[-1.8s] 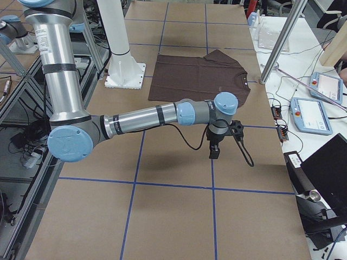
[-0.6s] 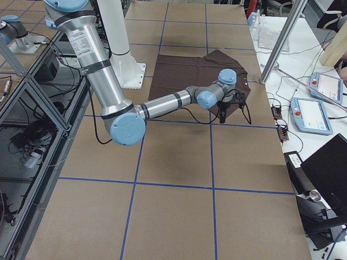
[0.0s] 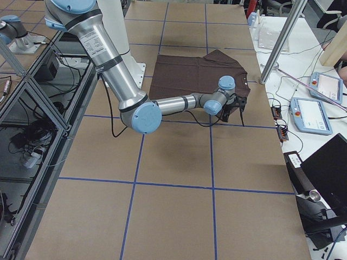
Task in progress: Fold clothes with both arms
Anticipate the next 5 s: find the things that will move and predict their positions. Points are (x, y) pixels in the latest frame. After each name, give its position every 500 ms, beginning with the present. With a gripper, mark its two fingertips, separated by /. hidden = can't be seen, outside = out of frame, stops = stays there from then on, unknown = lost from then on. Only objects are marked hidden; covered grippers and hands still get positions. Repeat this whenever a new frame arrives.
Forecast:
robot's left gripper: outside outside outside outside outside outside (212, 2)/(211, 3) (218, 21)/(220, 24) (217, 40)/(220, 45) (217, 44)/(220, 48) (215, 48)/(217, 53)
robot's right gripper: (230, 110)/(226, 122) (226, 113)/(223, 123) (223, 118)/(222, 121) (221, 112)/(221, 113) (225, 95)/(225, 95) (224, 84)/(224, 85) (226, 74)/(224, 82) (229, 76)/(225, 87) (226, 78)/(223, 89) stops

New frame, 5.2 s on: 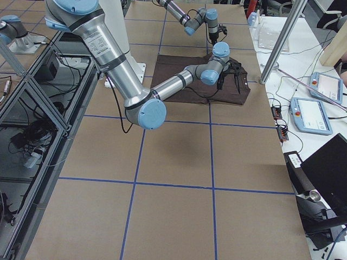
robot's left gripper: (214, 50)/(216, 54) (216, 51)/(217, 53) (220, 53)/(220, 53) (222, 58)/(222, 58) (220, 62)/(220, 63) (208, 57)/(209, 60) (199, 51)/(200, 52) stops
robot's right gripper: (224, 76)/(221, 89) (222, 77)/(219, 89) (222, 79)/(219, 91) (221, 80)/(218, 93) (221, 80)/(218, 92) (209, 79)/(205, 91) (175, 82)/(168, 92) (157, 87)/(149, 95) (155, 93)/(147, 100) (153, 96)/(148, 101) (151, 97)/(151, 98)

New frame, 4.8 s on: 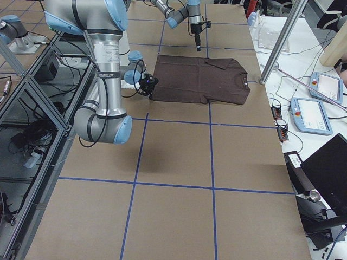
dark brown T-shirt: (198, 80) (198, 80) (198, 80) (198, 80) (198, 80) (198, 80) (194, 79) (191, 78) (197, 79) (203, 79) (209, 79)
robot's left gripper: (198, 50)/(199, 52) (190, 48)/(192, 49) (168, 51)/(171, 54) (160, 54)/(163, 58) (160, 54)/(162, 58) (159, 56)/(161, 58) (155, 55)/(155, 55) (150, 48)/(150, 48) (159, 46)/(159, 47) (186, 48)/(187, 48) (207, 47)/(207, 47)
robot's right gripper: (151, 98)/(150, 98) (152, 95)/(152, 95) (152, 94)/(152, 94) (152, 95)/(152, 95) (152, 95)/(152, 95) (152, 95)/(152, 95) (151, 95)/(151, 96) (145, 89)/(145, 89) (164, 83)/(163, 83) (194, 87)/(193, 87) (215, 93)/(214, 93)

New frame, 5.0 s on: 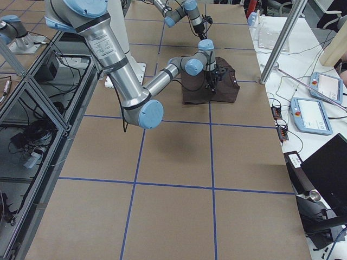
dark brown T-shirt: (209, 79) (210, 79) (211, 79) (211, 80) (211, 80) (211, 80) (211, 80) (208, 80) (199, 83) (184, 85) (169, 88)
robot's left gripper: (206, 47)/(206, 47) (214, 51)/(214, 51) (219, 53)/(220, 54) (220, 49)/(222, 51) (216, 47)/(218, 48) (215, 47)/(217, 49) (216, 47)/(218, 49) (215, 47)/(217, 49) (215, 47)/(217, 49) (207, 49)/(208, 50) (187, 56)/(189, 57)
robot's right gripper: (214, 93)/(214, 93) (222, 96)/(222, 97) (226, 97)/(224, 99) (223, 89)/(218, 96) (199, 91)/(192, 98) (191, 94)/(184, 102) (189, 98)/(184, 103) (187, 98)/(187, 98) (164, 84)/(163, 84) (135, 80)/(135, 80) (146, 75)/(139, 80)

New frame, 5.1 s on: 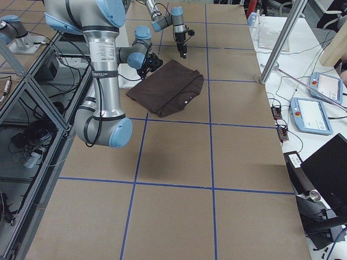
dark brown T-shirt: (166, 88) (166, 88) (166, 88) (166, 88) (169, 87) (176, 83) (182, 81) (188, 80) (193, 79) (196, 79) (196, 79)
robot's left gripper: (183, 58)/(185, 59) (175, 59)/(177, 61) (171, 59)/(173, 62) (167, 62)/(170, 65) (168, 64)/(168, 64) (177, 60)/(177, 60) (209, 57)/(209, 57) (220, 57)/(221, 57) (207, 48)/(209, 49) stops
robot's right gripper: (152, 72)/(144, 78) (171, 62)/(160, 71) (173, 64)/(162, 73) (173, 65)/(163, 74) (174, 66)/(163, 74) (174, 67)/(163, 75) (179, 69)/(168, 77) (182, 68)/(173, 77) (177, 76)/(174, 85) (172, 78)/(172, 85) (169, 79)/(169, 86)

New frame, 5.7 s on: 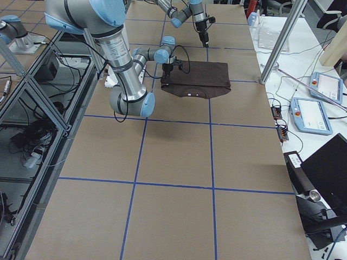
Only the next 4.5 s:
robot's left gripper: (205, 47)/(207, 48) (205, 47)/(207, 48) (205, 46)/(207, 47) (204, 45)/(206, 46) (205, 45)/(207, 46) (205, 45)/(207, 46) (205, 45)/(207, 45) (205, 45)/(207, 45) (185, 48)/(188, 48) (163, 59)/(166, 60)
robot's right gripper: (167, 80)/(167, 87) (164, 87)/(165, 94) (164, 99)/(167, 106) (165, 92)/(165, 100) (164, 85)/(158, 93) (165, 88)/(158, 95) (163, 91)/(160, 93) (162, 90)/(162, 90) (161, 86)/(161, 87) (161, 86)/(161, 86)

